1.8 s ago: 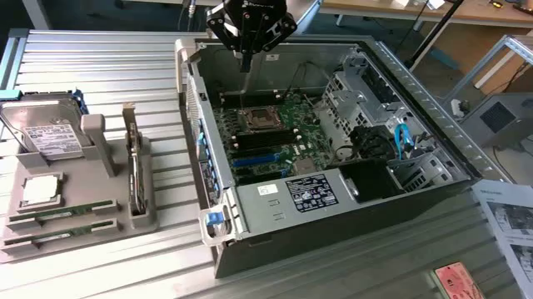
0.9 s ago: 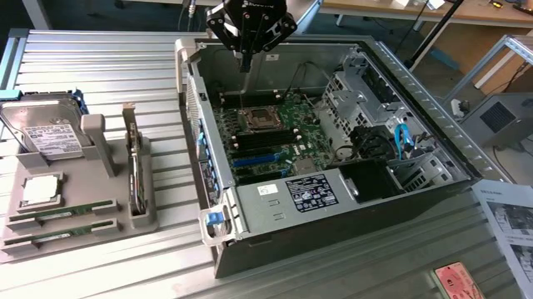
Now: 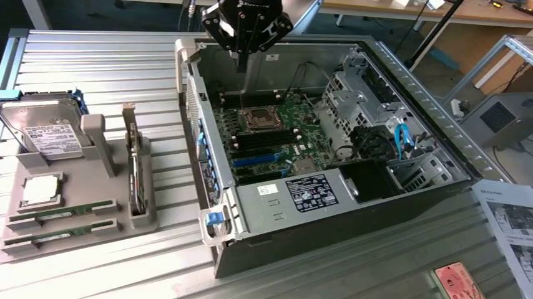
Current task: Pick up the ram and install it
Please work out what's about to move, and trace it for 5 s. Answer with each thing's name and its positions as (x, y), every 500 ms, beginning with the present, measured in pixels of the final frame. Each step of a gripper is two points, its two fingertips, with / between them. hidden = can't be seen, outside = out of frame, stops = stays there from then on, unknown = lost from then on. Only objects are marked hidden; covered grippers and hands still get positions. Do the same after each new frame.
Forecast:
gripper: (242, 71)/(241, 71) (236, 72)/(236, 72) (232, 72)/(231, 72) (227, 73)/(227, 73) (222, 73)/(221, 73) (217, 74)/(216, 74) (210, 75)/(209, 75) (201, 76)/(200, 76) (193, 77)/(192, 77) (185, 78)/(185, 78) (177, 79)/(177, 79)

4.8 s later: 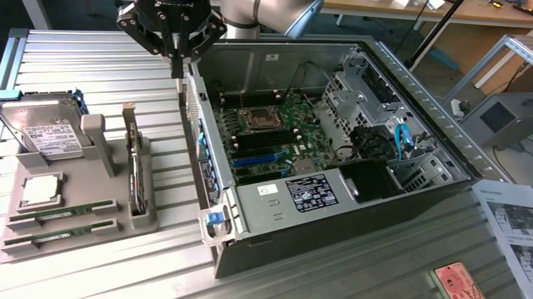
gripper: (181, 79)/(180, 79) (173, 80)/(172, 80) (165, 80)/(164, 80) (157, 81)/(156, 81) (147, 82)/(146, 82) (136, 83)/(136, 83) (129, 84)/(129, 84) (121, 85)/(120, 85) (111, 86)/(111, 86) (102, 87)/(102, 87) (93, 88)/(93, 88)

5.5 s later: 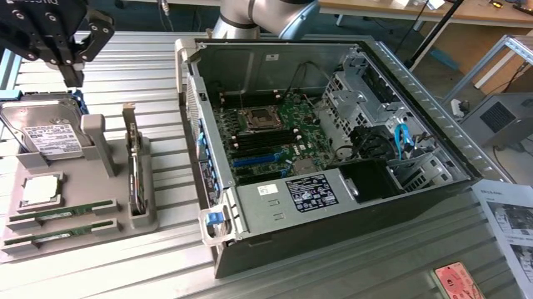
gripper: (84, 89)/(83, 89) (74, 91)/(74, 91) (65, 92)/(64, 92) (59, 92)/(59, 93) (59, 92)/(59, 93) (59, 96)/(58, 96) (58, 100)/(58, 100) (58, 104)/(57, 104) (57, 107)/(57, 107) (57, 111)/(56, 111) (56, 116)/(56, 116)

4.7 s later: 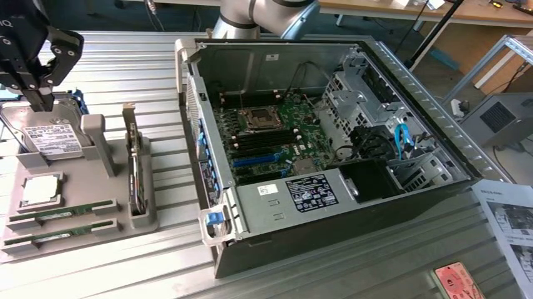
gripper: (57, 113)/(56, 113) (56, 118)/(56, 118) (56, 122)/(55, 122) (55, 126)/(54, 126) (55, 130)/(54, 130) (54, 133)/(54, 133) stops

